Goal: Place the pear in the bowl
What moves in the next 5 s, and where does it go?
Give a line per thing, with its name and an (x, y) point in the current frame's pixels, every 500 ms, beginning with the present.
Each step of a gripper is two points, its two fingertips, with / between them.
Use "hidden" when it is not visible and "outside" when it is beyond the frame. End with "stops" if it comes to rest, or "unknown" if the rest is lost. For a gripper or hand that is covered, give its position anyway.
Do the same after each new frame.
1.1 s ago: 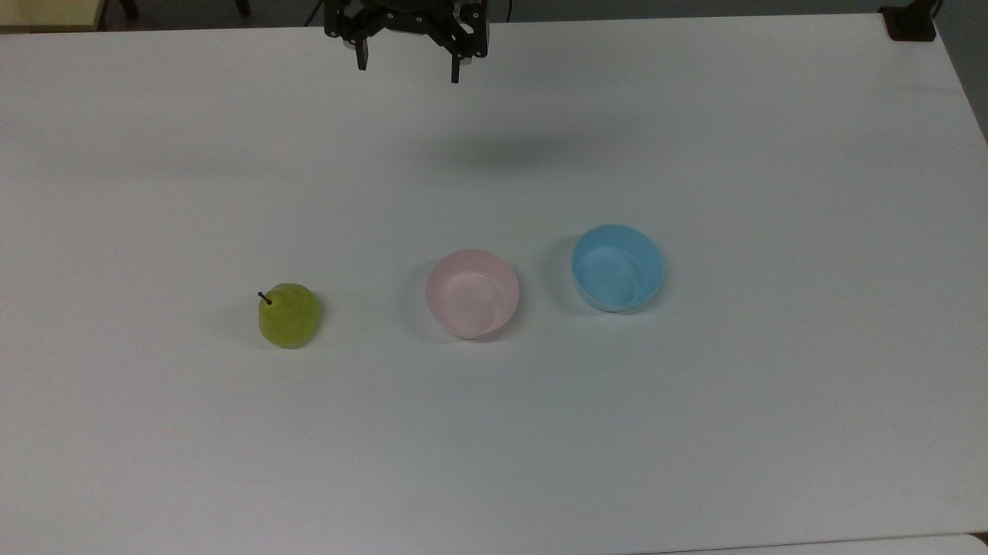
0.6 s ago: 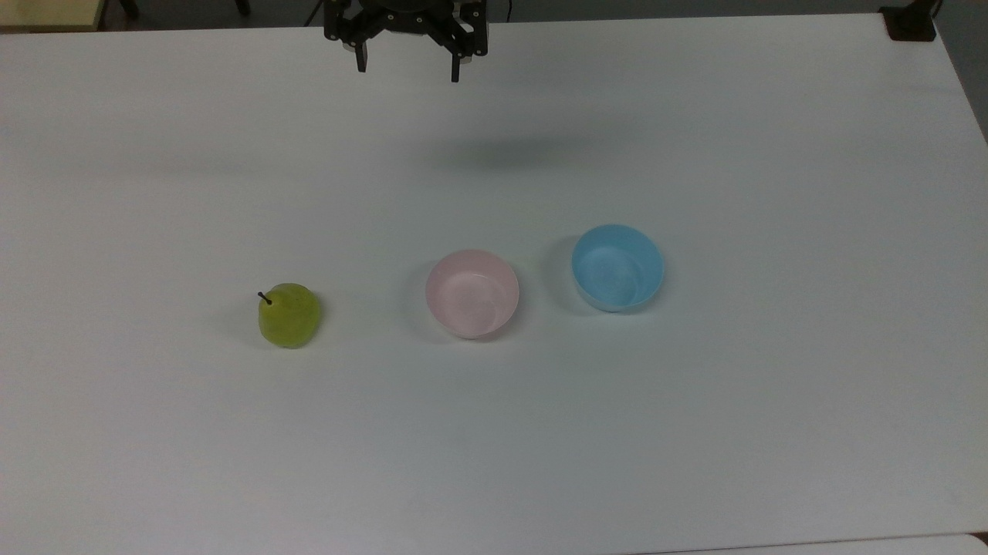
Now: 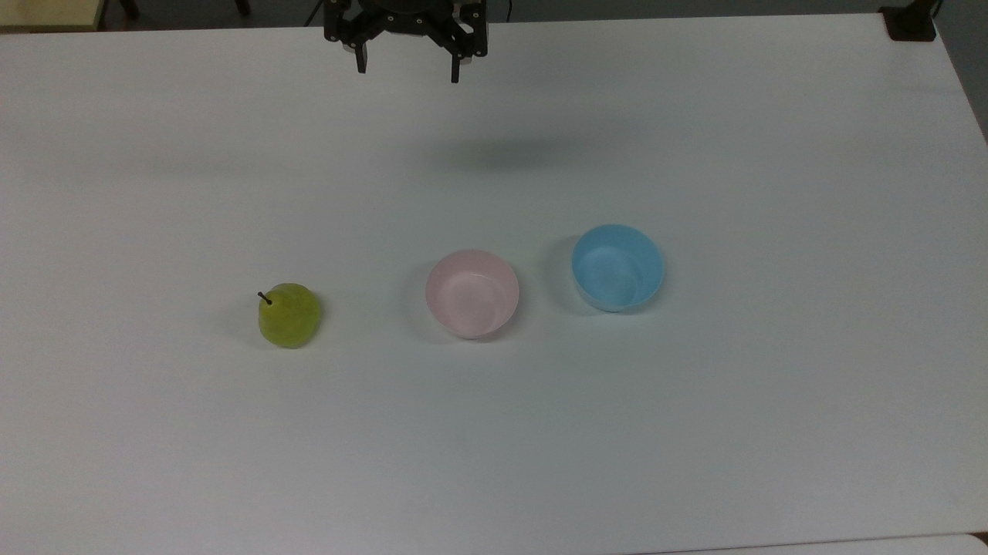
green pear: (290, 315) (290, 315) (290, 315) (290, 315) (290, 315) (289, 315) (283, 312) (289, 293) (382, 273) (480, 274) (478, 284)
gripper: (368, 71)/(453, 80) (341, 93)/(426, 99) (263, 177)/(345, 186) (247, 249)/(324, 256) (241, 291)/(315, 299) (247, 321)/(313, 327) (256, 326)/(300, 330) (254, 301)/(300, 305) (352, 280)/(401, 285) (462, 280)/(509, 283) (457, 293)/(501, 296)

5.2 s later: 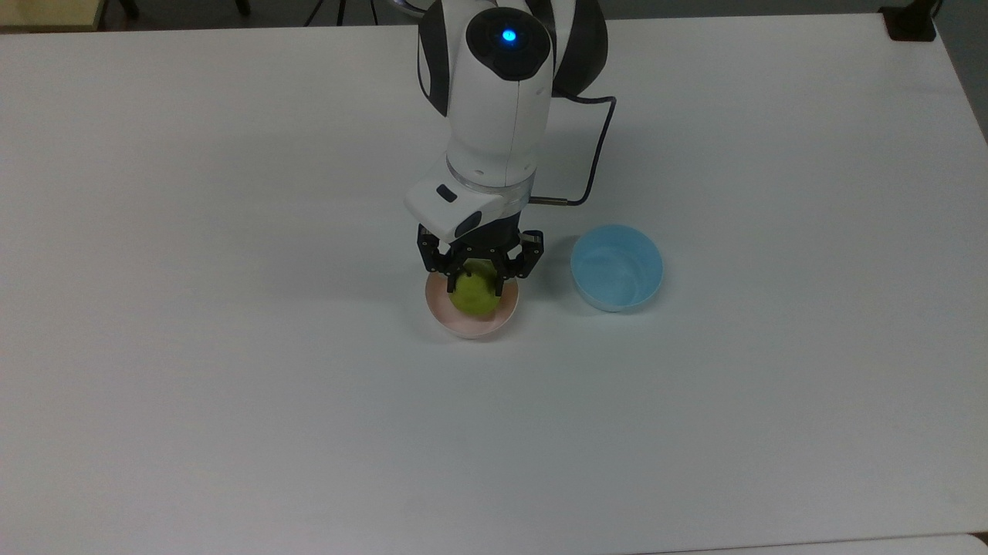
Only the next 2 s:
gripper: (458, 295)/(501, 298) (459, 304)/(503, 306) (436, 290)/(510, 296) (392, 164)/(474, 177) (350, 57)/(435, 64)

